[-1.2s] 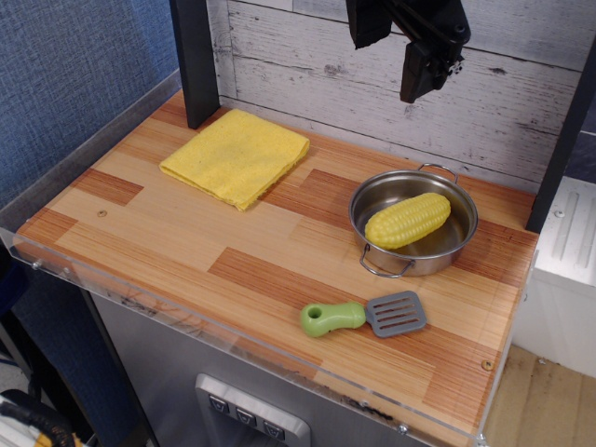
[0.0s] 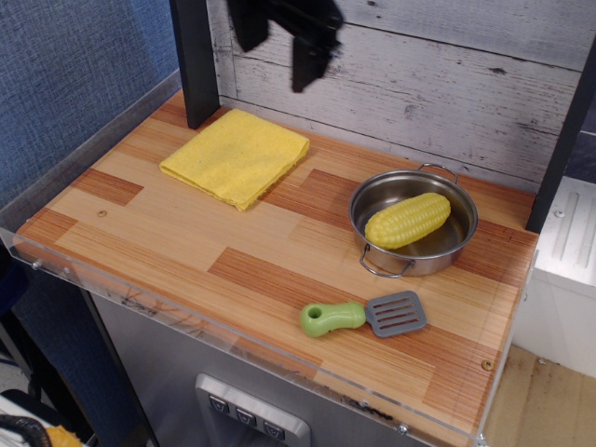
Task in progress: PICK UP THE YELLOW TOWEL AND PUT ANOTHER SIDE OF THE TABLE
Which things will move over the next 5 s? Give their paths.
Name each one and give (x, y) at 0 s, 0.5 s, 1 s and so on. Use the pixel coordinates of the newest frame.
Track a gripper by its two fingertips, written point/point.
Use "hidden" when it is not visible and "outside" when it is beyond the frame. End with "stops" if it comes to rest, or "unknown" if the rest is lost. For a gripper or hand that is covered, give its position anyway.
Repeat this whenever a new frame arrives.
yellow towel: (236, 157) (236, 157) (236, 157) (236, 158) (236, 160) (239, 167) (258, 195) (273, 231) (279, 261) (275, 273) (287, 258)
steel pot: (413, 222) (413, 222) (413, 222) (413, 222) (413, 222) (413, 222) (413, 222) (420, 225) (424, 228) stops
yellow toy corn cob: (407, 221) (407, 221) (407, 221) (407, 221) (407, 221) (407, 221) (407, 221) (418, 225) (425, 227) (426, 224) (426, 221)
black robot gripper: (249, 49)/(298, 90) (198, 77)/(253, 104) (183, 98)/(237, 119) (196, 118)/(247, 138) (208, 138)/(256, 158) (221, 159)/(267, 179) (239, 183)/(286, 207) (255, 217)/(299, 248) (261, 244)/(303, 281) (257, 245)/(298, 284) (279, 176)/(325, 215)

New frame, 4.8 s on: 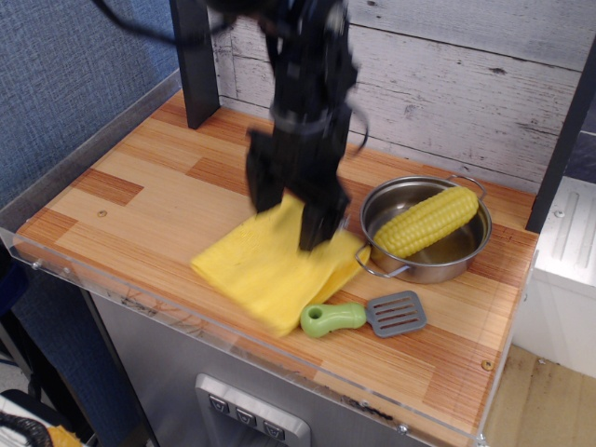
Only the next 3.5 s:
black robot gripper: (264, 210)/(308, 250) (277, 134)/(325, 176) (270, 69)/(324, 115) (265, 47)/(322, 94) stops

